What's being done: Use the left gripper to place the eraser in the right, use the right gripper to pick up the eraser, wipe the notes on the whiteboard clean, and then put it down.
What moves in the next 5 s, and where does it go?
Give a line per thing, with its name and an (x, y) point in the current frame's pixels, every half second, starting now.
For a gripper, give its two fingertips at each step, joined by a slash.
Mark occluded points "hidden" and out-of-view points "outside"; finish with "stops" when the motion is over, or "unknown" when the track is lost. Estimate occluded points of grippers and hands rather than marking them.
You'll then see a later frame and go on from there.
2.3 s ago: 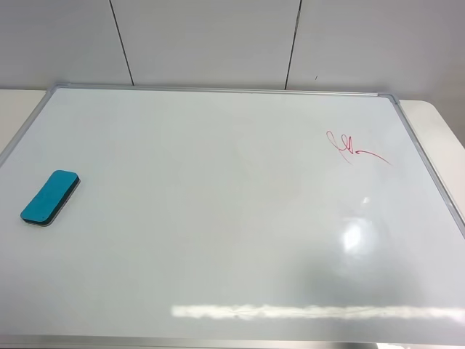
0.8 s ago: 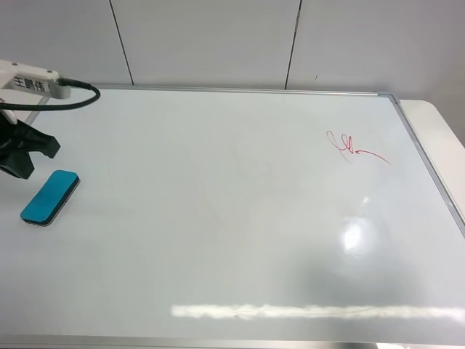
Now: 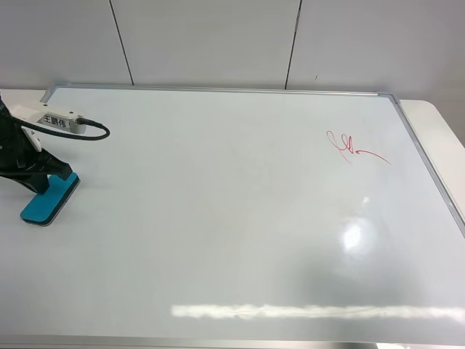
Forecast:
teal whiteboard eraser: (50, 198) (84, 194) (130, 194) (218, 207) (313, 222) (370, 231) stops
left gripper: (41, 193)/(45, 191) (75, 191)/(79, 188) (120, 192)/(125, 189) (206, 206)/(211, 203) (299, 219)/(304, 216) (356, 227)/(362, 224) (308, 145)/(314, 143) outside outside outside outside

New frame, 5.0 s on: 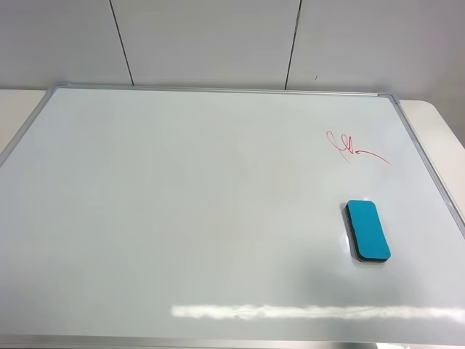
right gripper: outside outside outside outside outside outside outside (377, 203)/(455, 206) (354, 215)/(423, 220) (341, 223)/(404, 225) (344, 228)/(392, 230)

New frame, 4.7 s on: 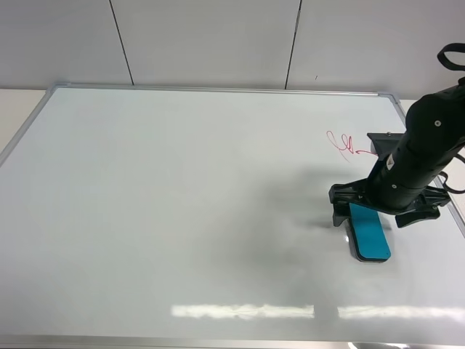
teal whiteboard eraser: (368, 231) (368, 232) (370, 234) (362, 169) (344, 143) (367, 153) (388, 162) (328, 146) (359, 141) (347, 138) (305, 139)
right gripper: (336, 225)/(399, 227) (349, 230)/(387, 232) (352, 234)/(386, 235) (343, 169)/(376, 168) (329, 144)/(356, 143) (351, 155)/(378, 153) (371, 165)/(400, 161) (313, 150)/(339, 146) (344, 144)/(370, 142) (332, 141)/(358, 138) (290, 142)/(315, 138)

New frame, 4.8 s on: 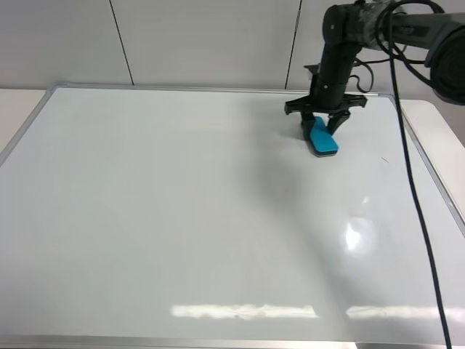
teal whiteboard eraser: (321, 137) (288, 142) (340, 159) (396, 173) (368, 172) (327, 168) (334, 172) (348, 200) (361, 228) stops
right gripper: (306, 140)/(331, 136) (273, 145)/(298, 141) (324, 162)/(350, 158) (378, 175)/(407, 172) (352, 175)/(380, 172) (311, 170)/(339, 168) (318, 171)/(349, 172) (330, 198)/(362, 200) (342, 225)/(376, 228) (383, 183)/(417, 187) (424, 140)/(458, 147)

